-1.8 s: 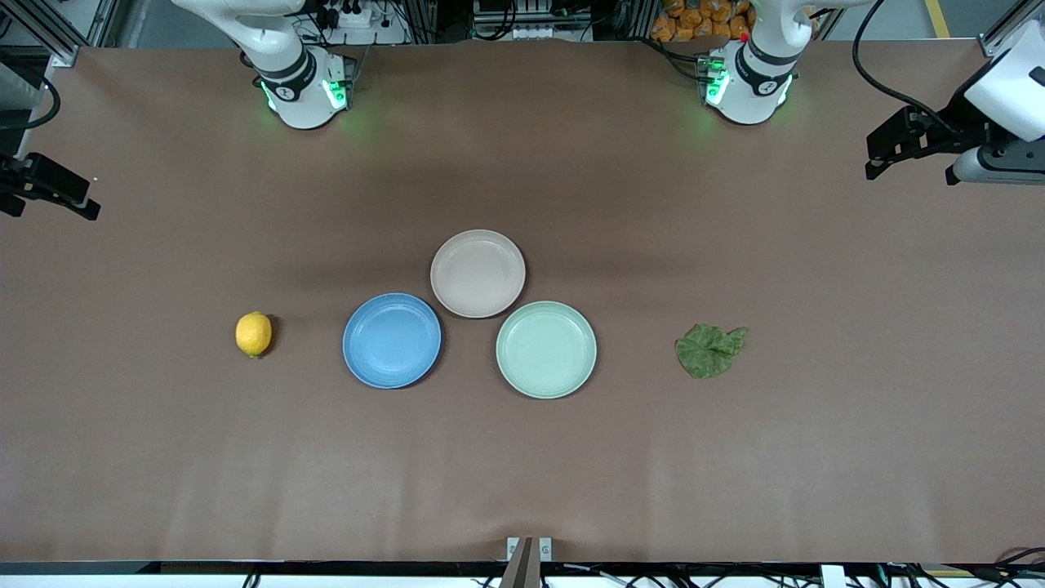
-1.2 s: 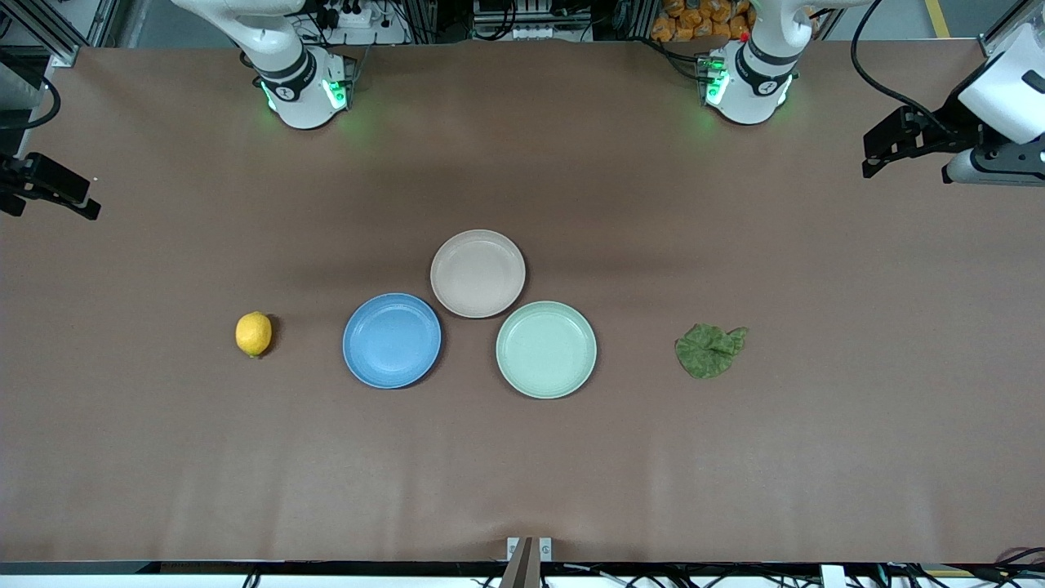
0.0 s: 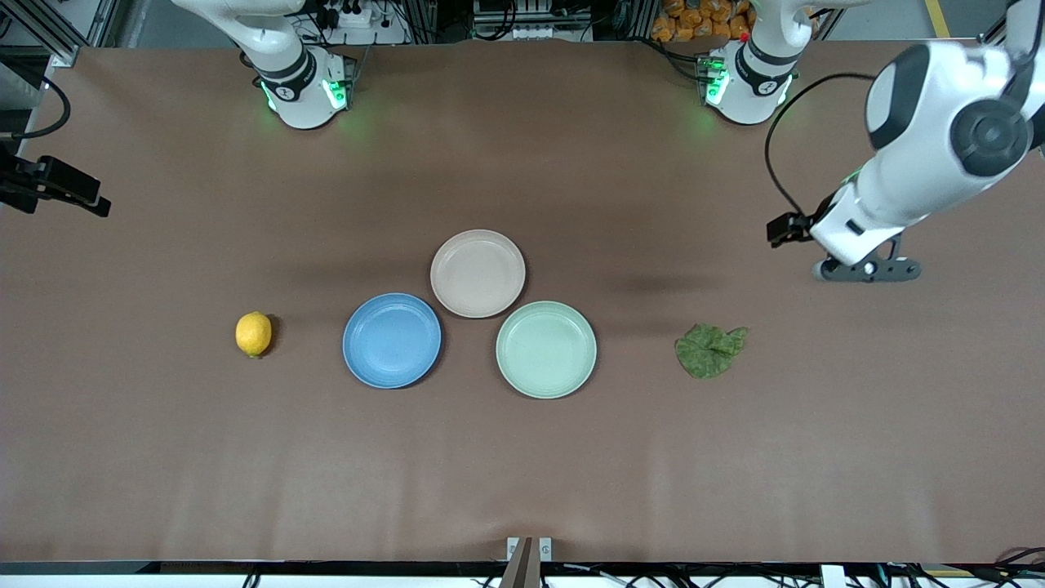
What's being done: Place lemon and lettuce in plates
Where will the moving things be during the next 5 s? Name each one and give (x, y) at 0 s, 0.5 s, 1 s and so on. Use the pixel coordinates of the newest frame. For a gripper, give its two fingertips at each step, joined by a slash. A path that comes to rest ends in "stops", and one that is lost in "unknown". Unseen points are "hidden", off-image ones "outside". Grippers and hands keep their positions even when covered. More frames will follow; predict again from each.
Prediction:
green lettuce leaf: (710, 350) (710, 350) (710, 350) (710, 350) (710, 350) (710, 350) (710, 351) (710, 351) (712, 353) (712, 351) (669, 330)
robot's left gripper: (775, 242)/(830, 243) (781, 284)/(831, 280) (765, 305)/(812, 299) (732, 328)/(773, 315) (708, 339)/(746, 322) (700, 346)/(736, 326) (696, 353)/(732, 333) (694, 357)/(728, 337) (703, 355)/(719, 345) (709, 351)/(711, 350) (689, 338)/(691, 337)
robot's right gripper: (38, 207)/(106, 210) (59, 220)/(122, 224) (71, 230)/(132, 233) (82, 241)/(142, 245) (102, 257)/(159, 260) (160, 285)/(212, 287) (186, 298)/(234, 300) (204, 304)/(250, 305) (222, 313)/(264, 315) (223, 316)/(264, 320) (232, 322)/(272, 327)

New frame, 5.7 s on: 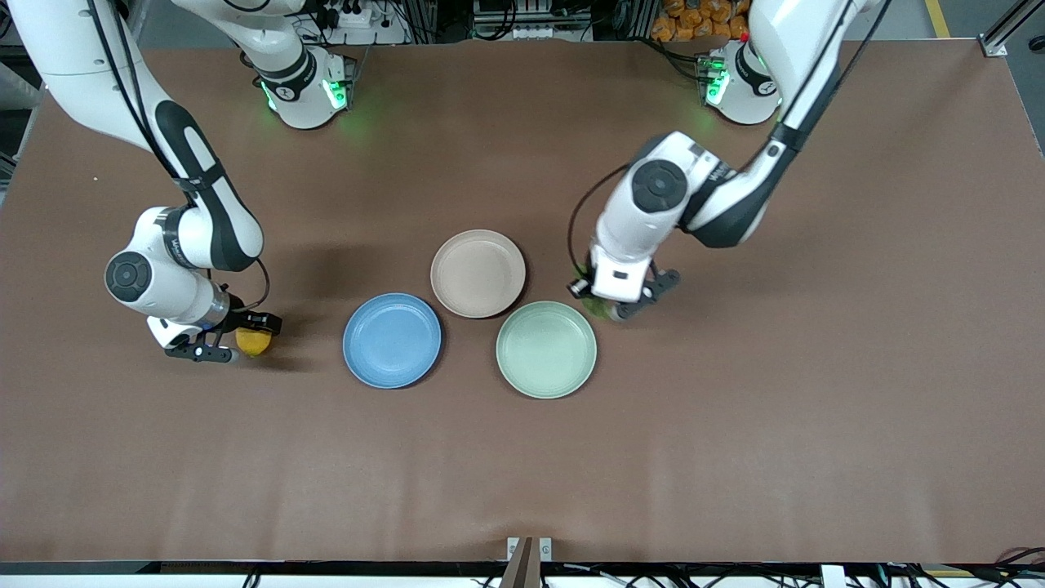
yellow lemon: (253, 336) (254, 336) (254, 336) (260, 337) (302, 341) (336, 340) (365, 338) (383, 338) (390, 338) stops
green lettuce leaf: (607, 301) (564, 284) (521, 267) (491, 264) (479, 284) stops
robot's left gripper: (588, 293)/(590, 292) (528, 257)/(530, 256) (497, 247)/(498, 246) (483, 254)/(491, 250) (478, 274)/(514, 257) (539, 316)/(579, 292) (597, 336)/(640, 314) (681, 364)/(728, 346) (709, 356)/(756, 338) (746, 313)/(796, 302) (780, 292)/(835, 283)
robot's right gripper: (241, 326)/(277, 329) (247, 327)/(273, 330) (248, 326)/(274, 329) (253, 327)/(278, 331) (297, 332)/(324, 335) (331, 327)/(359, 331) (359, 324)/(387, 328) (378, 329)/(405, 332) (382, 329)/(409, 332) stops

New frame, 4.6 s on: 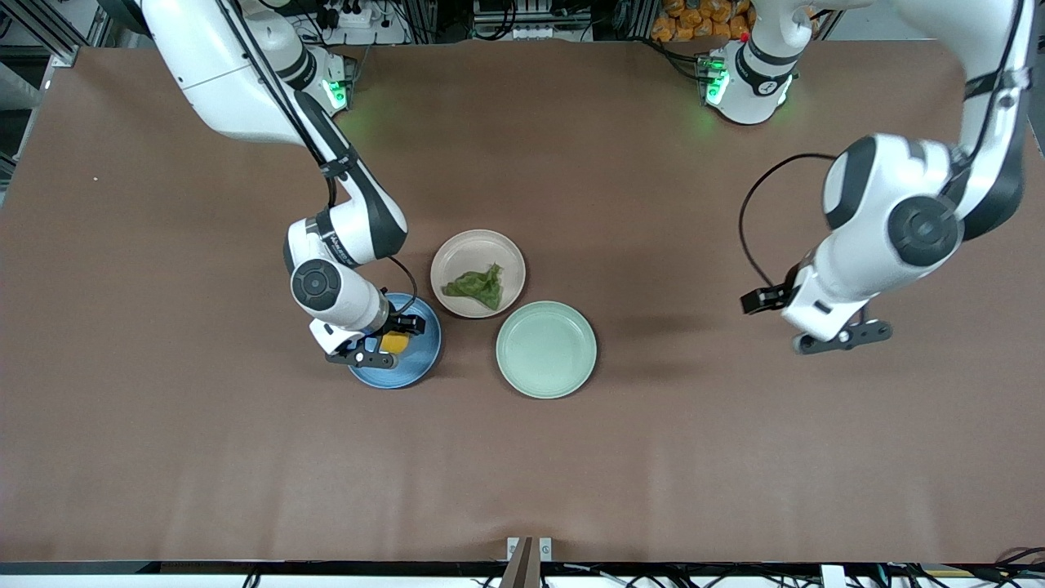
robot's left gripper: (751, 309)/(802, 299) (783, 289)/(838, 281) (802, 265)/(864, 262) (823, 229)/(891, 230) (837, 207)/(907, 208) (838, 206)/(909, 207) (842, 211)/(914, 213) (835, 209)/(907, 212) (825, 207)/(896, 211) stops
robot's right gripper: (380, 327)/(415, 330) (373, 331)/(415, 335) (348, 335)/(392, 340) (309, 337)/(354, 340) (274, 336)/(321, 339) (252, 331)/(298, 335) (256, 316)/(301, 318) (254, 288)/(299, 291) (242, 273)/(287, 277) (220, 271)/(265, 278) (202, 262)/(249, 269)

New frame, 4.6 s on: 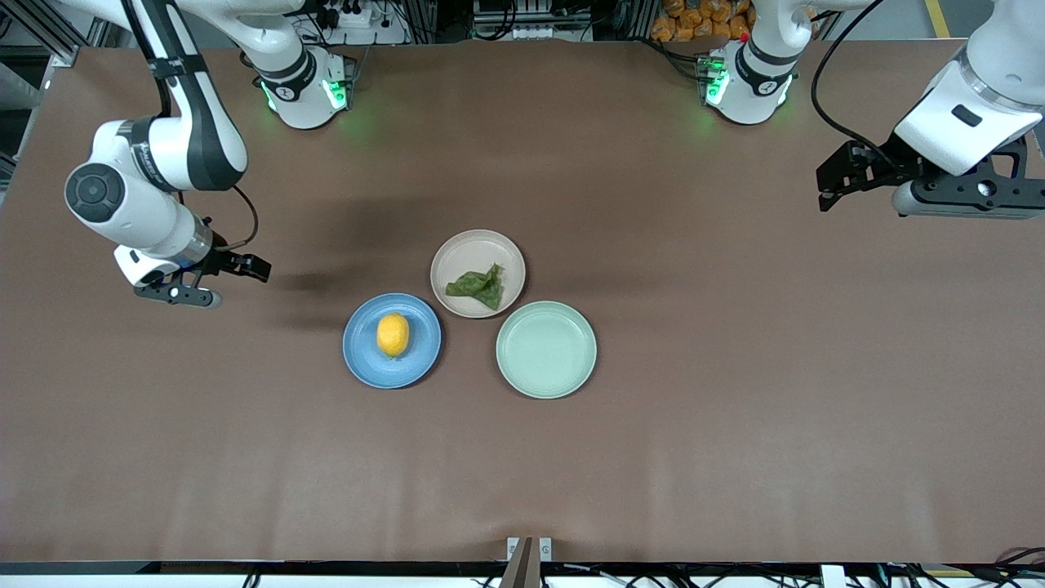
robot's right gripper: (219, 271)/(264, 277) (197, 260)/(245, 268) (160, 242)/(213, 251) (128, 238)/(187, 247) (118, 249)/(180, 238) (107, 249)/(172, 241) (107, 254)/(173, 246) (75, 253)/(139, 254) (46, 248)/(114, 250) (57, 222)/(124, 225) (53, 227)/(119, 231)

